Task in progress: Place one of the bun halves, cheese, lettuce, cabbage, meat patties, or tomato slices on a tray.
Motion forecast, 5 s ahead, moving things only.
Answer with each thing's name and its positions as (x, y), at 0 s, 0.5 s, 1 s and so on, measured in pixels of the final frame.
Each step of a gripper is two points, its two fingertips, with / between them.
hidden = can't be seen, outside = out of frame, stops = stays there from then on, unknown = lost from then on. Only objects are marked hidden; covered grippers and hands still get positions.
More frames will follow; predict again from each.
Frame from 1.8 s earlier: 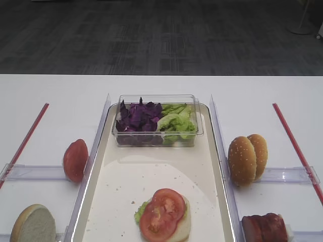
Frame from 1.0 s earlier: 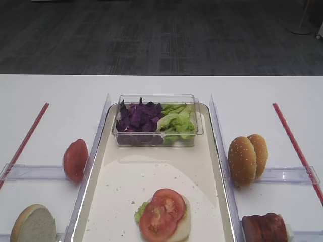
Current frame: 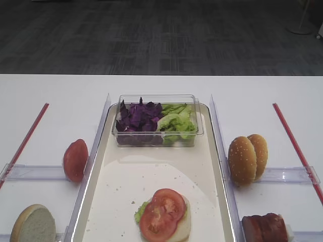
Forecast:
robot's right gripper: outside outside outside outside outside (272, 205)/(315, 205) (246, 228)/(282, 225) (235, 227)/(270, 226) (235, 229)/(265, 228) (234, 229)/(261, 227) (233, 228)/(257, 227)

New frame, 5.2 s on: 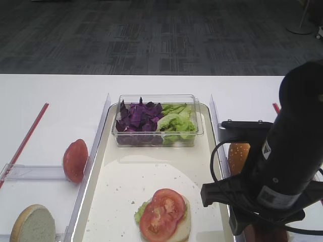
round pink meat slice: (250, 232) (250, 232) (250, 232) (250, 233) (251, 233) (251, 234) (252, 234) (252, 233) (250, 228) (239, 216) (218, 210)
robot's right gripper: (233, 231)/(258, 229) (232, 231)/(256, 229) (232, 233)/(254, 231) (236, 235)/(252, 233) (242, 234)/(249, 233) (243, 233)/(249, 232) (243, 234)/(250, 233) (244, 231)/(251, 230) (245, 227)/(251, 226) (240, 208)/(247, 207) (207, 201)/(213, 200)

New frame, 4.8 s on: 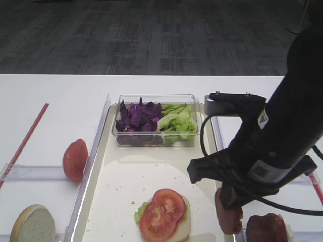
round pink meat slice: (228, 211) (202, 209) (181, 207) (178, 207) (181, 207) (167, 205) (161, 212) (160, 213) (160, 212) (161, 213) (165, 212)
robot's right gripper: (224, 205)/(230, 204) (187, 192)/(193, 192) (175, 201)/(180, 200) (173, 199)/(178, 198) (177, 199)/(182, 197) (165, 198)/(169, 197) (157, 205)/(162, 204) (157, 207)/(161, 206) (158, 204)/(162, 203) (157, 204)/(165, 201) (157, 198)/(169, 193)

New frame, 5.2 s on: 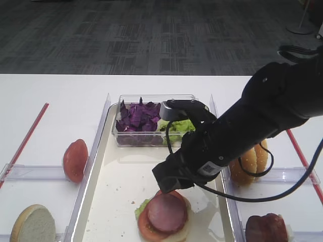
robot's right gripper: (160, 189)/(172, 185) (163, 164)/(176, 159) (178, 136)/(197, 129) (220, 108)/(242, 103) (253, 105)/(281, 103) (281, 104)/(313, 100) outside outside outside stops

